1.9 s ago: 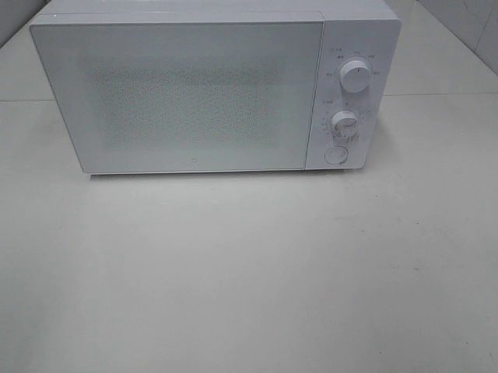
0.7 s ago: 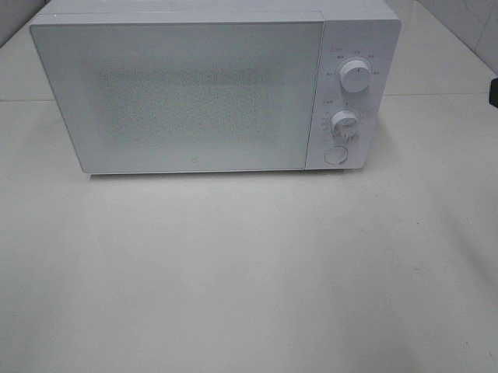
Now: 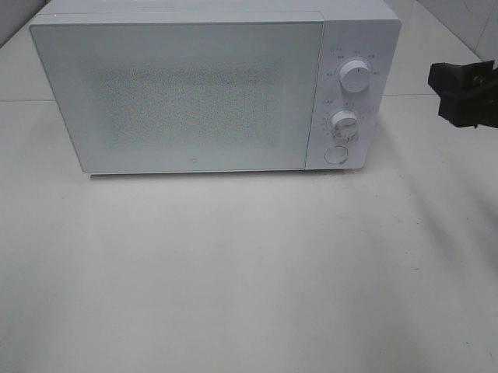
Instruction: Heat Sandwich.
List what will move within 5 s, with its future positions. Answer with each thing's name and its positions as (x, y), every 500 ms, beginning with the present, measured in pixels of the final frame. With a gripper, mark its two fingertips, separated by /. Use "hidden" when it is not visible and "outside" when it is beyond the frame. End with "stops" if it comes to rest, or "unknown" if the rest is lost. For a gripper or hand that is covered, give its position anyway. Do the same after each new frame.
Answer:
black robot gripper: (433, 74)/(439, 70) (434, 114)/(440, 111) (379, 156)/(386, 154) (347, 178)/(354, 176) (346, 173)/(353, 172) (359, 157)/(362, 161) (367, 175)/(369, 181) (366, 194)/(366, 201) (354, 189)/(355, 195) (335, 177)/(336, 183) (331, 160)/(332, 166)

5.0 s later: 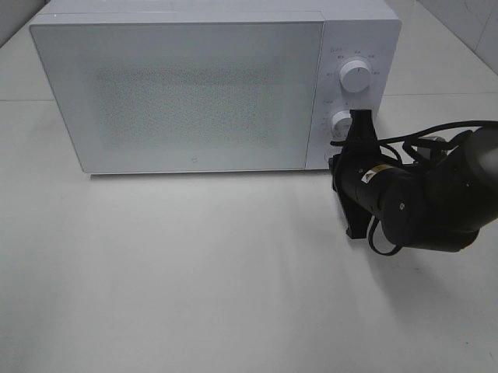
white microwave door: (185, 98) (185, 98) (185, 98) (161, 124) (136, 151) (115, 171) stops
black robot gripper: (331, 159)/(331, 165) (335, 155)/(336, 159) (331, 153)/(332, 158) (331, 152)/(332, 157) (330, 151)/(331, 156) (330, 151)/(331, 155) (332, 150)/(333, 155) (346, 153)/(347, 158) (361, 184)/(364, 189) (377, 216)/(381, 219) (389, 235)/(394, 238)

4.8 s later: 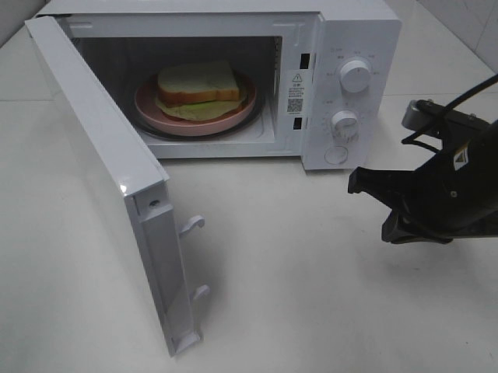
black robot gripper: (387, 235)/(391, 238) (392, 235)/(398, 238) (399, 244)/(407, 247) (398, 253)/(406, 256) (381, 225)/(388, 228) (345, 200)/(352, 203) (297, 176)/(303, 181) (249, 152)/(254, 158) (225, 137)/(229, 149) (214, 126)/(216, 144) (214, 122)/(216, 137)

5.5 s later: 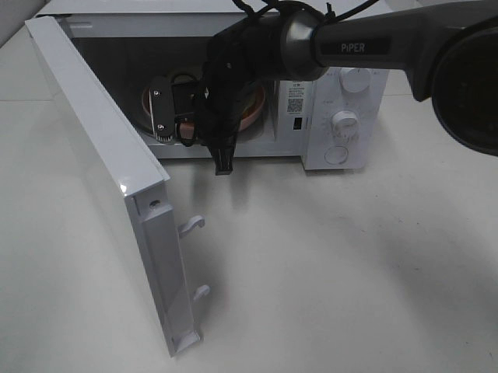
pink plate: (203, 102) (204, 106) (204, 112) (202, 122) (207, 134) (227, 152) (254, 168) (282, 181) (330, 187) (385, 175) (457, 161)
sandwich: (205, 89) (206, 92) (206, 98) (204, 107) (209, 118) (231, 135) (261, 150) (291, 162) (342, 167) (395, 156) (465, 145)
black robot gripper: (219, 123)/(219, 131) (223, 128)/(224, 136) (229, 133)/(230, 142) (241, 142)/(241, 151) (258, 153)/(257, 162) (288, 170)/(287, 180) (321, 189)/(319, 199) (357, 203)/(355, 214) (410, 213)/(407, 225) (463, 202)/(460, 213) (492, 193)/(491, 204)

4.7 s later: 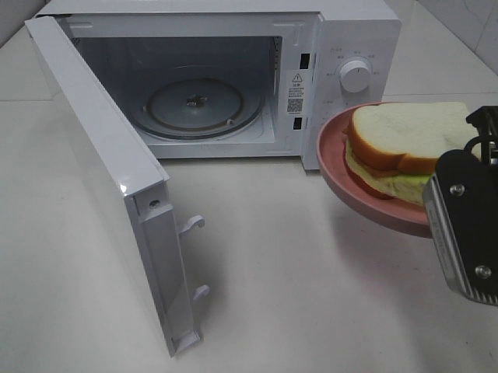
pink plate: (408, 170) (490, 155) (496, 156) (496, 170) (496, 165) hidden hidden hidden (496, 214) stops
sandwich: (416, 152) (496, 140) hidden hidden hidden hidden hidden hidden hidden hidden hidden
black robot gripper: (484, 197)/(481, 209) (496, 190)/(496, 200) (496, 194)/(496, 203) (496, 206)/(496, 216) (496, 199)/(496, 209) (496, 206)/(496, 215) (496, 218)/(496, 228) (495, 225)/(490, 234) (490, 227)/(481, 237) (490, 219)/(472, 234) (496, 207)/(481, 224)

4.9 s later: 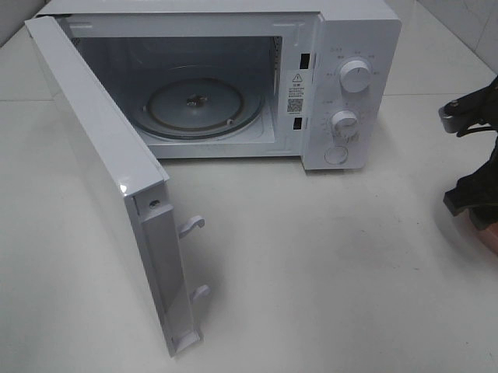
black robot gripper: (496, 210)/(479, 227) (496, 194)/(489, 213) outside outside outside outside outside outside outside outside outside

